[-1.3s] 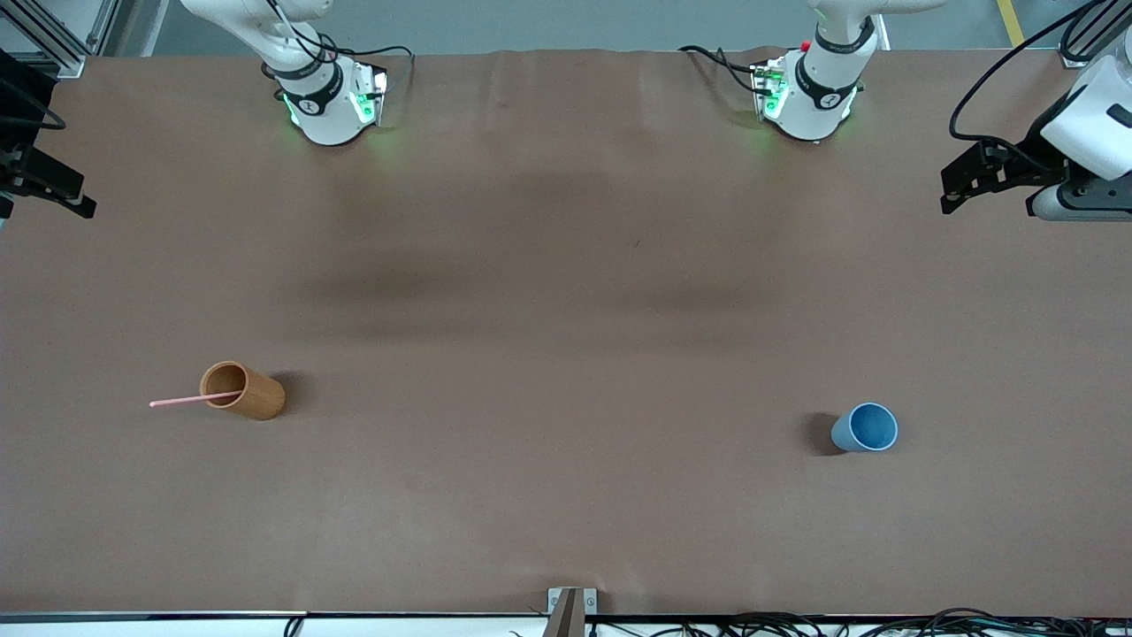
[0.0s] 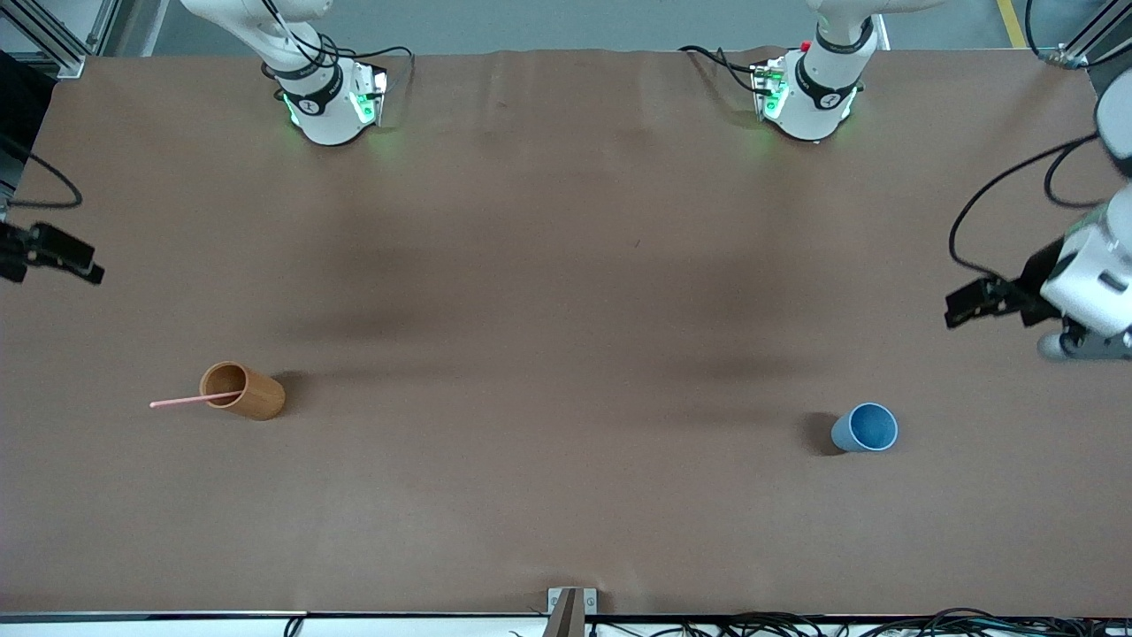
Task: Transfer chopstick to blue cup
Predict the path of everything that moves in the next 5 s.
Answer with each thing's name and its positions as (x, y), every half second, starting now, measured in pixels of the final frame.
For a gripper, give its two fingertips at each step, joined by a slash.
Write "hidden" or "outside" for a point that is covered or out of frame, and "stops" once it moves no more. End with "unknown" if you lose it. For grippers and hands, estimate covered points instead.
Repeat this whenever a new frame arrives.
pink chopstick: (207, 396) (207, 396) (207, 396) (207, 396) (207, 396) (207, 396) (207, 396) (207, 396) (194, 387) (168, 355) (212, 310)
blue cup: (865, 428) (865, 428) (865, 428) (865, 428) (829, 415) (769, 392) (702, 367) (620, 339) (581, 328) (570, 324) (570, 324)
robot's left gripper: (951, 322)/(1021, 320) (900, 411)/(957, 408) (873, 433)/(916, 431) (873, 431)/(906, 429) (883, 430)/(888, 429) (851, 411)/(854, 411) (714, 364)/(717, 363) (637, 334)/(639, 333) (589, 322)/(592, 321) (575, 322)/(593, 316) (598, 347)/(650, 327)
robot's right gripper: (26, 275)/(98, 276) (64, 360)/(118, 366) (137, 396)/(173, 404) (145, 401)/(172, 408) (152, 408)/(175, 415) (158, 409)/(174, 415) (163, 409)/(174, 413) (168, 410)/(172, 412) (158, 405)/(162, 407) (88, 361)/(94, 362) (129, 311)/(136, 311)

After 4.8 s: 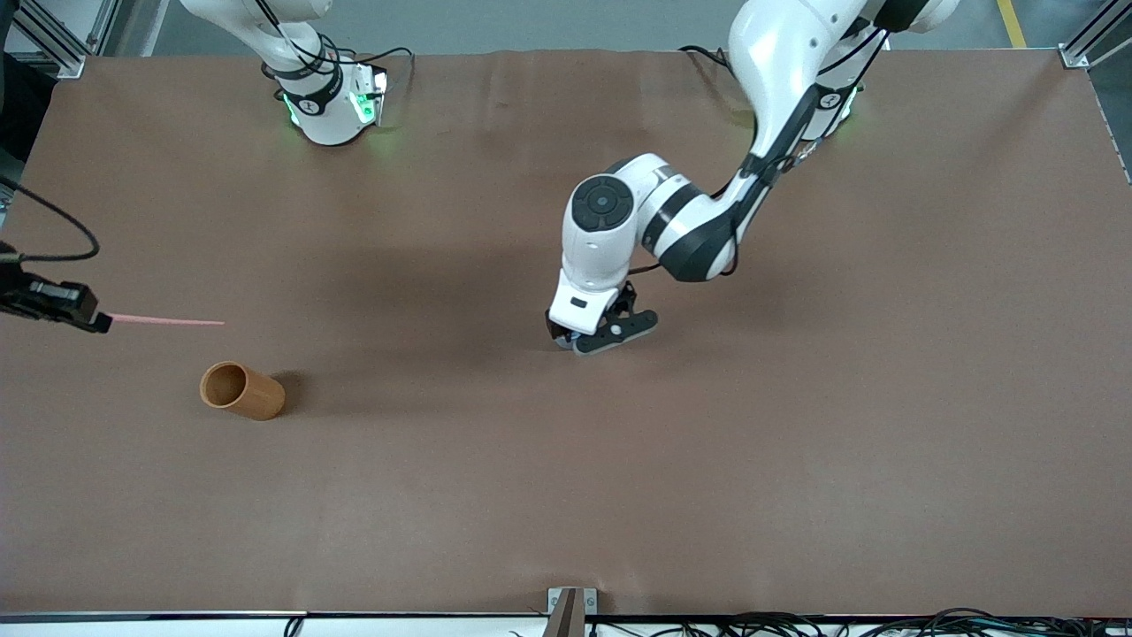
pink chopstick: (161, 320) (304, 292) (429, 279) (522, 291) (560, 300) (562, 308) (564, 316) (563, 323) (561, 330) stops
robot's left gripper: (569, 338)/(608, 323) (718, 346)/(778, 323) (871, 296)/(945, 278) (942, 253)/(1022, 244) (961, 221)/(1043, 222) (947, 206)/(1028, 209) (950, 207)/(1030, 210) (952, 208)/(1031, 210) stops
robot's right gripper: (102, 325)/(109, 325) (230, 292)/(237, 292) (421, 263)/(429, 264) (519, 281)/(526, 281) (553, 281)/(559, 282) (553, 298)/(559, 299) (555, 302)/(564, 303) (528, 308)/(573, 312) (418, 288)/(483, 297) (166, 250)/(241, 260) (25, 183)/(104, 189)

